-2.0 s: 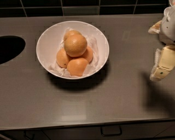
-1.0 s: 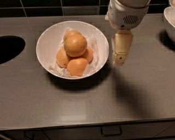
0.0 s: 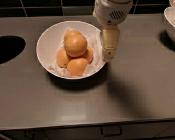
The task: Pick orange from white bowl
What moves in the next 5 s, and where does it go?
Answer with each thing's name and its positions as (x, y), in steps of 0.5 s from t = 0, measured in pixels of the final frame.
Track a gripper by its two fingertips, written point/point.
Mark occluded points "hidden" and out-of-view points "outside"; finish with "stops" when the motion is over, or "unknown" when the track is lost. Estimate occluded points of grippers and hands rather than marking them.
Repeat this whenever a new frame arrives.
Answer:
robot gripper: (107, 60)/(95, 15) (102, 59)/(87, 15) (98, 59)/(81, 16) (95, 58)/(77, 16) (92, 57)/(75, 18) (89, 57)/(73, 21) (88, 58)/(72, 25) (87, 58)/(72, 28) (85, 58)/(72, 30) (84, 57)/(71, 31) (82, 57)/(70, 33)

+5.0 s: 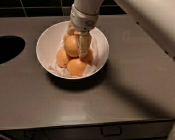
robot gripper: (82, 57)/(70, 33) (82, 57)/(70, 33) (81, 58)/(70, 34) (80, 63)/(69, 38) (79, 60)/(68, 38) (79, 58)/(68, 38) (79, 56)/(69, 37) (79, 56)/(69, 37) stops

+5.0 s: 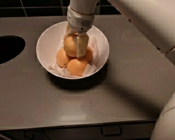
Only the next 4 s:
orange: (75, 46) (75, 46) (75, 46) (75, 46) (75, 46) (75, 46) (75, 46) (74, 43) (73, 39)
robot gripper: (80, 57)/(69, 39) (79, 57)/(69, 39) (79, 58)/(69, 39) (79, 58)/(69, 39) (79, 57)/(69, 39) (79, 57)/(69, 39) (79, 57)/(69, 39) (79, 55)/(68, 35) (78, 52)/(66, 32)

